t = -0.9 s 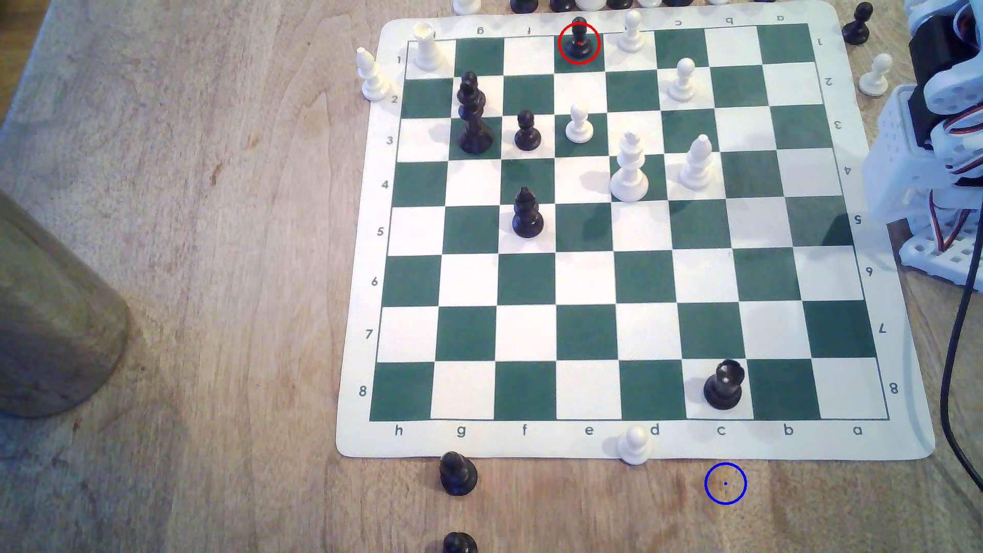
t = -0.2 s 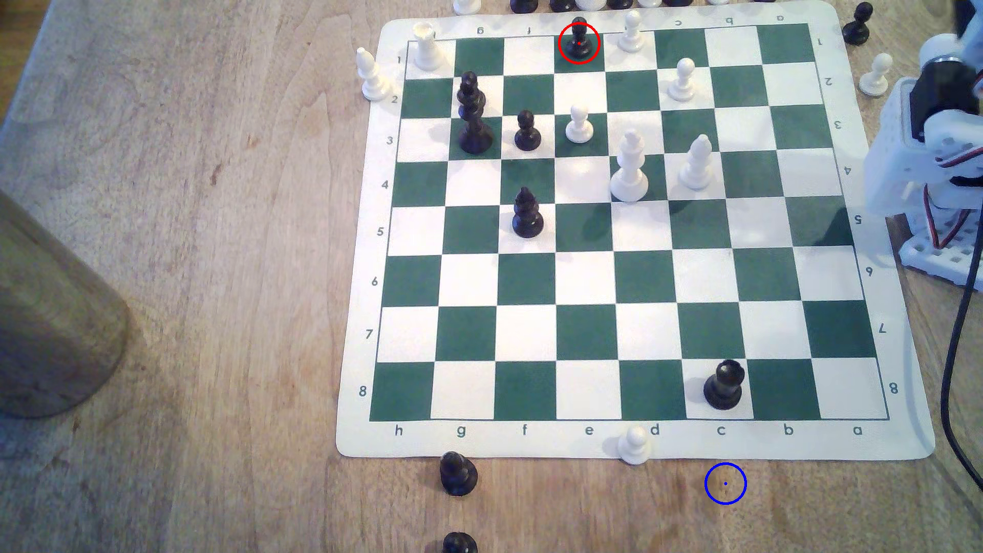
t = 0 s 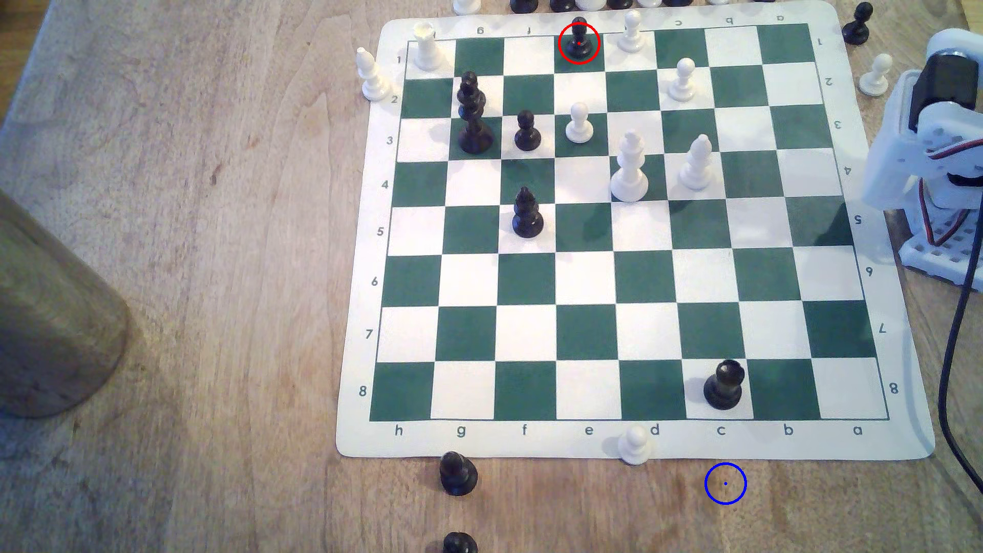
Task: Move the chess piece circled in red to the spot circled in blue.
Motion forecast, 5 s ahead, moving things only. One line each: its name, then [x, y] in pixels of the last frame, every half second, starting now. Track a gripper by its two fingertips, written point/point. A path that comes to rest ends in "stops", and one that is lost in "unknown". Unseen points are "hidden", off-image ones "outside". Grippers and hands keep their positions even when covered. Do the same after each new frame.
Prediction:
black pawn: [579, 40] [579, 40] [579, 40] [579, 40] [579, 40] [579, 40] [579, 40] [579, 40] [581, 39] [581, 17] [615, 114]
gripper: outside outside outside [601, 14]/[593, 26] [588, 14]/[576, 29] [591, 22]/[579, 38] [576, 21]/[564, 36] [577, 19]/[568, 31] [577, 28]/[574, 32] [574, 12]/[572, 16] [604, 96]/[603, 100]

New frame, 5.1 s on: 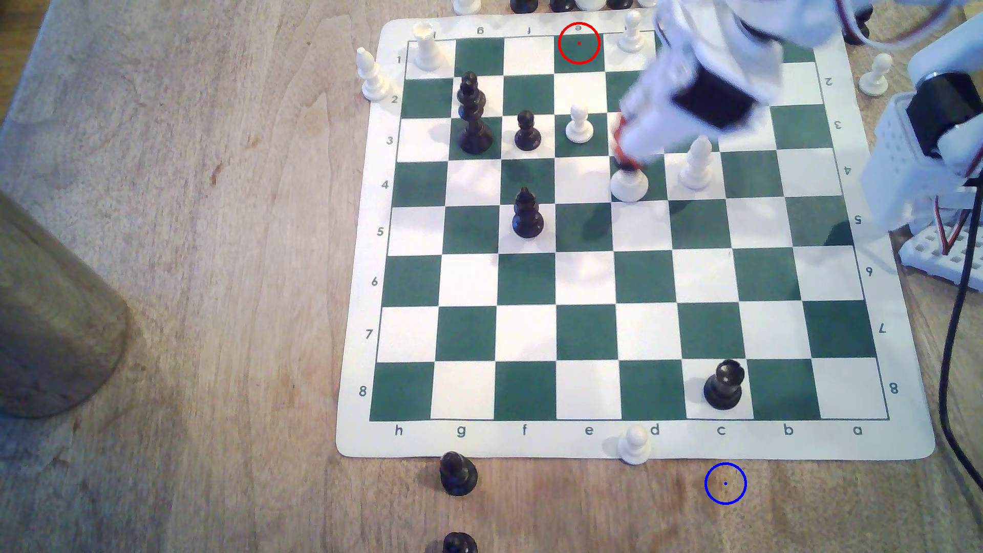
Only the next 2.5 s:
black pawn: [627, 151] [730, 370] [734, 442] [727, 470] [725, 481] [725, 481]
gripper: [619, 146]/[619, 150] [717, 375]/[721, 381] [717, 444]/[721, 449] [705, 475]/[709, 480] [709, 487]/[713, 492] [703, 485]/[707, 490]

